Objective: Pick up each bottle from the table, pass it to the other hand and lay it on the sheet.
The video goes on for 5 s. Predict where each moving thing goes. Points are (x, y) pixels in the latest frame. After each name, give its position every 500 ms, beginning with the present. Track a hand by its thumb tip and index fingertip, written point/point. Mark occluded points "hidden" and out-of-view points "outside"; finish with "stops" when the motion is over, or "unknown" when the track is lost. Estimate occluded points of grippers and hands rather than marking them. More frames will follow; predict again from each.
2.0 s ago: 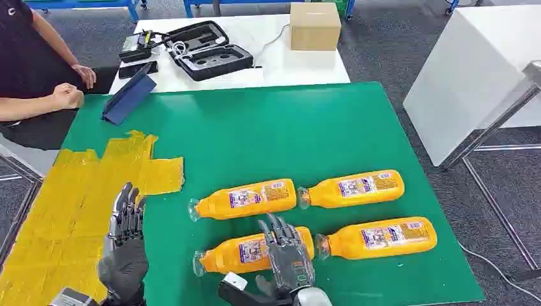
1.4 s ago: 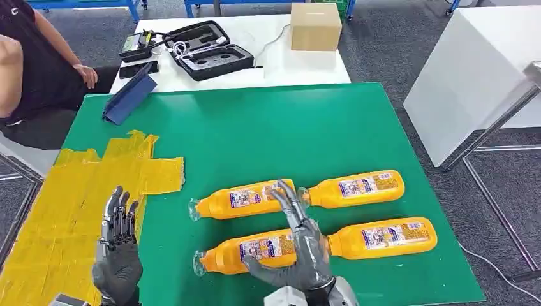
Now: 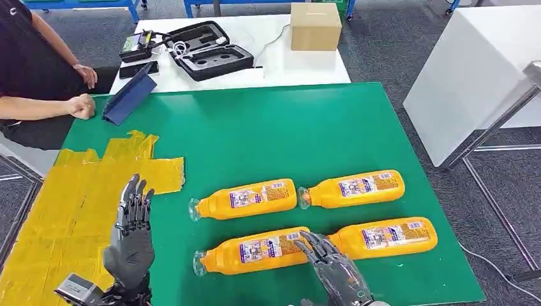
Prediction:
orange detergent bottle: (256, 251) (256, 251) (254, 251) (245, 254) (235, 257) (236, 252) (220, 263) (211, 255) (203, 242) (196, 226) (187, 215)
left robot hand: (112, 235)/(136, 175) (117, 233)/(140, 173) (125, 230)/(150, 170) (127, 226)/(151, 167) (129, 222)/(152, 164) (17, 252)/(7, 227) (15, 249)/(2, 286) (81, 258)/(87, 237) (120, 262)/(132, 217) (140, 262)/(149, 216) (159, 261)/(164, 214)
right robot hand: (303, 301)/(295, 241) (298, 290)/(287, 234) (281, 272)/(275, 221) (274, 272)/(265, 227) (267, 271)/(255, 233) (269, 270)/(259, 231) (264, 286)/(249, 241) (257, 280)/(244, 228) (250, 268)/(239, 214) (243, 252)/(232, 201) (234, 242)/(223, 194)
human hand on the left: (88, 96)/(94, 104) (69, 75)/(78, 83) (82, 88)/(89, 96) (88, 95)/(93, 101) (93, 101)/(98, 106) (101, 82)/(108, 88) stops

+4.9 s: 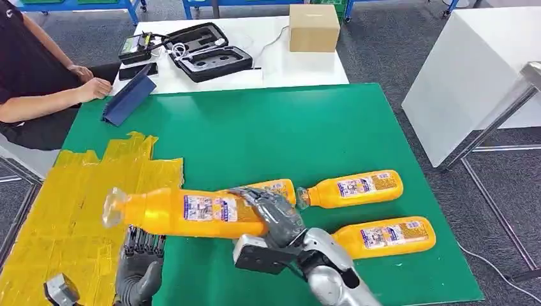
orange detergent bottle: (191, 213) (171, 225) (153, 238) (150, 247) (156, 246) (105, 220) (73, 215) (106, 209) (126, 201) (134, 205) (136, 204)
left robot hand: (156, 263)/(162, 215) (167, 256)/(169, 210) (174, 252)/(174, 207) (169, 256)/(176, 221) (176, 255)/(183, 227) (137, 218)/(105, 191) (107, 232)/(88, 187) (132, 220)/(124, 184) (148, 212)/(153, 173) (158, 225)/(162, 181) (165, 251)/(187, 212)
right robot hand: (238, 240)/(227, 191) (219, 251)/(207, 206) (201, 264)/(190, 221) (198, 273)/(185, 229) (201, 272)/(188, 227) (230, 231)/(235, 179) (242, 211)/(245, 164) (248, 211)/(247, 161) (253, 209)/(249, 158) (264, 211)/(256, 166) (266, 216)/(254, 172)
human hand on the left: (103, 79)/(112, 85) (103, 79)/(111, 85) (102, 79)/(110, 85) (89, 48)/(99, 54) (93, 35)/(104, 38) (101, 47)/(111, 51) (105, 49)/(114, 52) (107, 39)/(117, 41) (104, 22)/(114, 24) outside (44, 86)/(62, 107)
human hand on the right: (81, 79)/(89, 85) (82, 80)/(90, 86) (82, 80)/(90, 86) (82, 81)/(89, 87) (85, 83)/(91, 90) (84, 83)/(90, 90) (84, 83)/(90, 90) (87, 83)/(93, 90) (90, 84)/(98, 92) stops

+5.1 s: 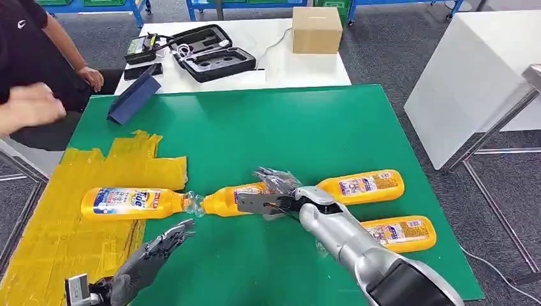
orange detergent bottle: (136, 204) (133, 203) (85, 145) (96, 113) (125, 91) (153, 68) stops
orange detergent bottle: (248, 199) (246, 199) (246, 199) (236, 193) (224, 185) (211, 177) (185, 187) (158, 203) (141, 244) (138, 265) (145, 268)
left robot hand: (166, 256)/(193, 220) (169, 257)/(195, 222) (166, 253)/(191, 217) (161, 255)/(183, 214) (155, 258)/(175, 212) (149, 262)/(167, 210) (172, 266)/(187, 212) (173, 269)/(184, 216) (146, 271)/(159, 217) (120, 269)/(136, 215) (116, 268)/(134, 223)
right robot hand: (265, 216)/(253, 173) (263, 214)/(251, 180) (261, 215)/(251, 182) (254, 213)/(247, 177) (245, 211)/(241, 172) (236, 209)/(236, 167) (214, 219)/(213, 172) (195, 233)/(190, 185) (182, 269)/(170, 221) (180, 288)/(166, 242) (183, 291)/(170, 246)
human hand on the left: (44, 86)/(62, 107) (104, 169)/(103, 190) (60, 131)/(74, 160) (78, 102)/(94, 128) (118, 83)/(130, 103) (159, 64)/(166, 78) (101, 40)/(117, 51) (104, 7)/(120, 10) (134, 1)/(145, 5) (145, 0)/(156, 5) (101, 17)/(105, 19)
human hand on the right: (90, 84)/(98, 91) (90, 86)/(97, 93) (89, 86)/(97, 93) outside outside outside (88, 80)/(95, 87) (99, 84)/(95, 96) (88, 97)/(88, 106) (82, 104)/(85, 110) (82, 104)/(85, 110)

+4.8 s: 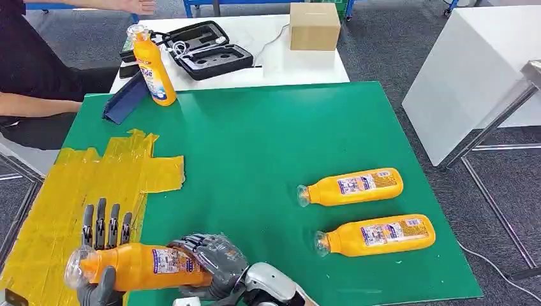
orange detergent bottle: (140, 267) (151, 269) (157, 269) (148, 262) (131, 252) (110, 226) (140, 232) (150, 232) (154, 233) (150, 234) (147, 231)
left robot hand: (111, 268)/(128, 214) (125, 269)/(143, 236) (134, 267)/(151, 241) (137, 250)/(133, 232) (128, 239)/(113, 224) (129, 210)/(117, 198) (188, 223)/(188, 207) (202, 225)/(209, 203) (208, 227)/(218, 199) (204, 227)/(208, 193) (116, 239)/(126, 195)
right robot hand: (181, 290)/(168, 244) (187, 293)/(174, 248) (190, 298)/(174, 239) (207, 285)/(208, 216) (224, 277)/(225, 209) (255, 270)/(254, 205) (274, 295)/(271, 224) (281, 296)/(270, 225) (286, 295)/(270, 225) (287, 295)/(271, 224) (308, 295)/(307, 221)
human hand on the left: (144, 0)/(156, 3) (36, 43)/(29, 43) (13, 52)/(3, 51) (12, 48)/(2, 45) outside outside outside outside outside outside outside
human hand on the right: (82, 104)/(85, 110) (82, 104)/(85, 110) (82, 104)/(85, 110) (82, 104)/(85, 110) (52, 82)/(57, 90) (69, 71)/(77, 79) (74, 79)/(85, 88) (78, 86)/(88, 94) (80, 89)/(90, 98) (78, 88)/(88, 97) (74, 84)/(85, 93)

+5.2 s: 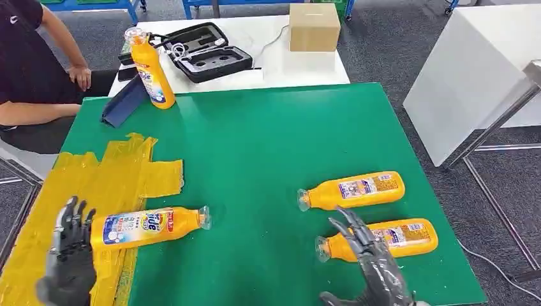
orange detergent bottle: (147, 228) (147, 228) (147, 228) (142, 224) (111, 197) (72, 156) (81, 146) (112, 115) (137, 89) (139, 88) (135, 90)
left robot hand: (57, 247)/(74, 197) (15, 258)/(37, 208) (24, 257)/(47, 206) (39, 252)/(63, 200) (42, 250)/(68, 198) (41, 250)/(66, 197) (38, 248)/(63, 195) (42, 245)/(68, 192) (46, 243)/(72, 189) (46, 241)/(73, 187) (50, 237)/(75, 185)
right robot hand: (321, 295)/(330, 219) (347, 299)/(359, 230) (415, 305)/(412, 246) (450, 299)/(460, 245) (438, 283)/(440, 229) (419, 271)/(418, 220) (403, 265)/(400, 217) (400, 260)/(396, 217) (398, 256)/(393, 217) (400, 258)/(394, 219) (394, 260)/(393, 220)
human hand on the left: outside (86, 95)/(90, 100) (59, 102)/(72, 104) (121, 199)/(109, 216) (90, 179)/(81, 196) (72, 139)/(57, 152) (102, 136)/(96, 155) (123, 107)/(123, 120) (138, 83)/(144, 92) (124, 80)/(135, 90) (57, 67)/(69, 78)

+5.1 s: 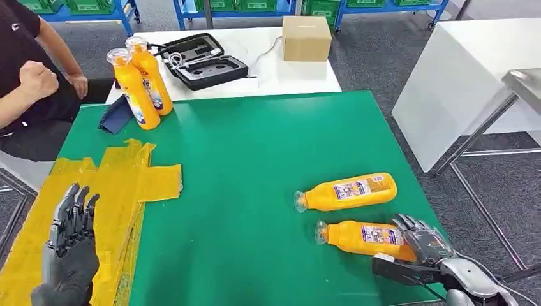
orange detergent bottle: (375, 239) (373, 242) (370, 244) (309, 216) (220, 177) (154, 210) (118, 240) (113, 251) (110, 258) (113, 257) (118, 256)
left robot hand: (51, 237)/(76, 184) (50, 237)/(75, 185) (49, 238)/(75, 186) (74, 252)/(96, 193) (117, 267)/(130, 202) (143, 260)/(145, 202) (147, 260)/(146, 205) (143, 262)/(141, 209) (141, 263)/(141, 215) (143, 263)/(152, 225) (149, 262)/(156, 224)
right robot hand: (393, 260)/(392, 220) (393, 264)/(391, 224) (394, 268)/(390, 228) (337, 245)/(333, 201) (255, 210)/(250, 162) (204, 234)/(194, 182) (177, 257)/(163, 204) (173, 268)/(156, 215) (171, 274)/(152, 223) (173, 273)/(154, 222) (176, 271)/(157, 220)
human hand on the left: (42, 64)/(55, 76) (39, 62)/(51, 73) (35, 60)/(47, 70) (59, 71)/(68, 80) (92, 88)/(98, 94) (92, 87)/(98, 94) (76, 79)/(83, 84) (50, 66)/(58, 67) (34, 59)/(42, 58) (31, 60)/(39, 59) (27, 63)/(37, 63)

